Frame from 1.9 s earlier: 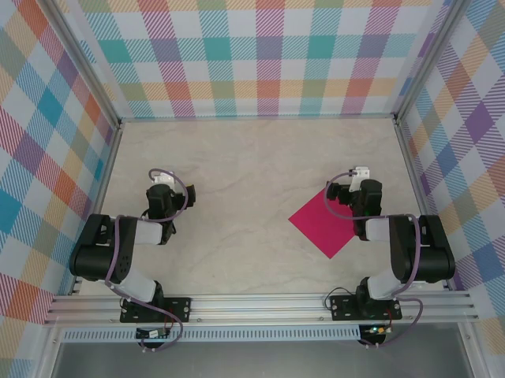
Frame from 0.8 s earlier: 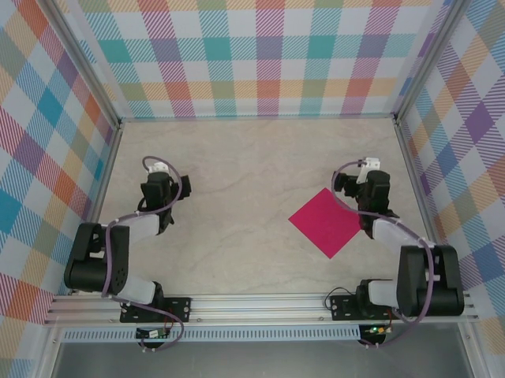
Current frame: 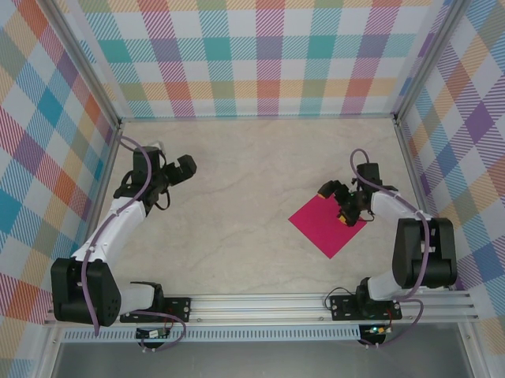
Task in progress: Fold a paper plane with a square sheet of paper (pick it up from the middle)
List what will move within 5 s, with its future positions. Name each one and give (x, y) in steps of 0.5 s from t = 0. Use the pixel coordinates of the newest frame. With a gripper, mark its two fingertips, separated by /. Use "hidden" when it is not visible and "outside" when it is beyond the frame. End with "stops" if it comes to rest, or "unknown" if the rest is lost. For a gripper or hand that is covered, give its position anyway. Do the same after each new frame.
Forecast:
red square sheet of paper: (327, 221) (325, 220) (294, 208) stops
robot's left gripper: (165, 174)/(189, 163) (164, 180)/(188, 168) (170, 185)/(195, 173) (183, 192)/(207, 180) (189, 196)/(212, 183) (191, 198)/(213, 185) (191, 199)/(214, 186) (196, 202)/(219, 190) (205, 204)/(228, 192) (214, 206)/(237, 195) (218, 205)/(241, 194)
robot's right gripper: (321, 195)/(337, 215) (313, 195)/(331, 213) (270, 188)/(293, 198) (285, 196)/(311, 201) (278, 205)/(304, 207) (280, 207)/(305, 208) (281, 207)/(305, 208) (284, 207)/(306, 208) (285, 207)/(306, 208) (285, 207)/(311, 207) (288, 207)/(312, 208)

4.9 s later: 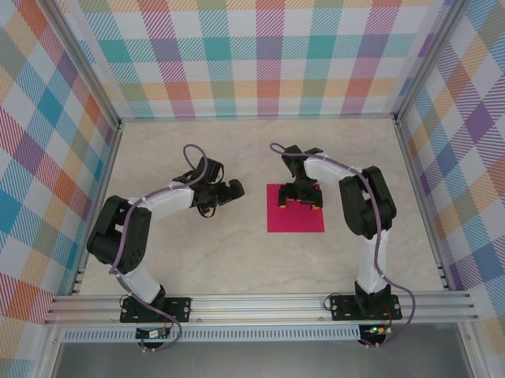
red square sheet of paper: (294, 208) (294, 208) (294, 208) (294, 208) (294, 208) (293, 208) (292, 209) (291, 208) (291, 208) (290, 208) (279, 213)
robot's left gripper: (217, 204)/(240, 194) (231, 206)/(250, 194) (236, 206)/(255, 194) (233, 206)/(253, 194) (232, 207)/(252, 195) (232, 207)/(252, 195) (259, 201)/(266, 197) (271, 206)/(272, 206) (271, 207)/(271, 207) (269, 207)/(269, 207) (257, 218)/(257, 218)
robot's right gripper: (286, 207)/(311, 208) (290, 206)/(312, 208) (285, 206)/(311, 208) (282, 210)/(308, 210) (286, 211)/(308, 212) (290, 211)/(309, 212) (286, 209)/(305, 213) (298, 202)/(315, 209) (289, 200)/(305, 208) (300, 199)/(318, 205) (281, 209)/(300, 211)

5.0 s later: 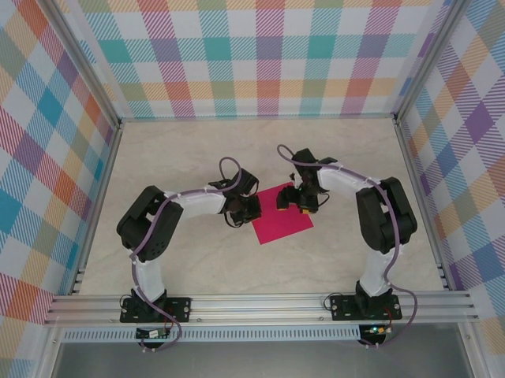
red square sheet of paper: (279, 213) (276, 211) (275, 212) (270, 209) (260, 198) (254, 191) (255, 192) (256, 196) (258, 200) (259, 203) (260, 207)
robot's left gripper: (257, 218)/(257, 217) (258, 217)/(258, 217) (259, 216)/(259, 216) (255, 213)/(257, 212) (228, 207)/(240, 195) (239, 197)/(246, 184) (242, 190)/(246, 181) (242, 190)/(243, 189) (247, 185)/(247, 185) (257, 186)/(257, 186) (259, 194)/(259, 194)
robot's right gripper: (282, 208)/(300, 211) (274, 212)/(291, 215) (271, 215)/(288, 216) (274, 213)/(283, 214) (260, 197)/(266, 201) (257, 186)/(261, 193) (261, 189)/(265, 197) (262, 191)/(266, 198) (265, 200)/(280, 212) (276, 199)/(298, 208) (278, 196)/(295, 205)

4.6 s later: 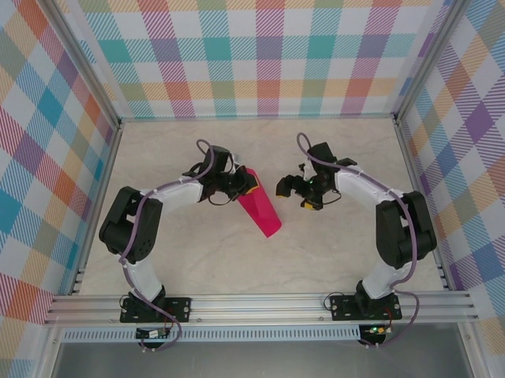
red square sheet of paper: (260, 204) (260, 208) (261, 212) stops
robot's left gripper: (259, 186)/(259, 186) (257, 196)/(257, 196) (256, 208)/(256, 207) (256, 205)/(256, 205) (244, 197)/(251, 192) (247, 203)/(250, 200) (247, 203)/(250, 201) (243, 202)/(246, 200) (240, 199)/(243, 197) (243, 202)/(245, 201) (250, 207)/(251, 207)
robot's right gripper: (279, 196)/(301, 205) (274, 198)/(291, 206) (265, 204)/(280, 208) (266, 211)/(279, 212) (268, 212)/(280, 212) stops

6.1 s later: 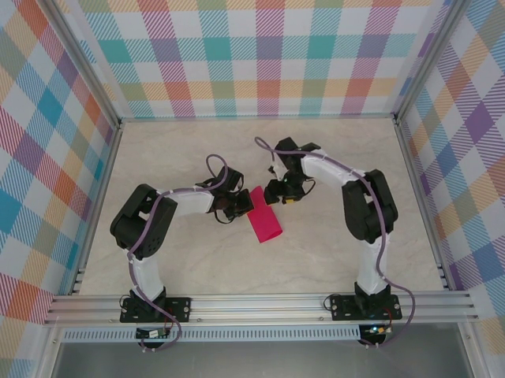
robot's right gripper: (269, 204)/(283, 203) (262, 200)/(264, 201) (260, 205)/(260, 205) (269, 205)/(270, 205) (266, 194)/(266, 194) (263, 200)/(263, 200) (267, 186)/(268, 186) (258, 192)/(258, 192) (273, 179)/(274, 179) (263, 208)/(264, 208) (270, 218)/(271, 218)

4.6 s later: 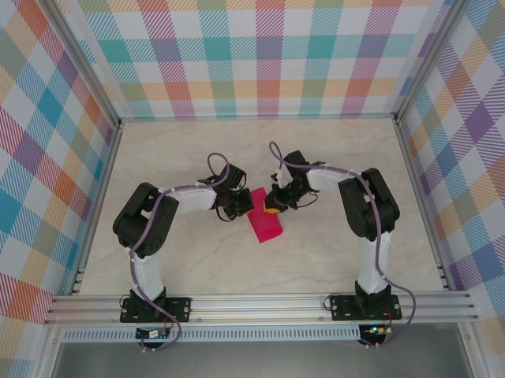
robot's left gripper: (250, 213)/(250, 213) (250, 213)/(250, 213) (250, 213)/(250, 213) (250, 213)/(250, 213) (250, 211)/(250, 211) (257, 208)/(257, 208) (271, 208)/(272, 208) (275, 203)/(275, 203) stops
robot's right gripper: (265, 210)/(265, 210) (271, 219)/(272, 219) (281, 230)/(282, 230) (290, 230)/(291, 230) (275, 217)/(275, 217) (277, 220)/(277, 220) (277, 220)/(277, 220) (277, 220)/(277, 220) (277, 220)/(277, 221) (278, 224)/(278, 224) (287, 238)/(287, 238)

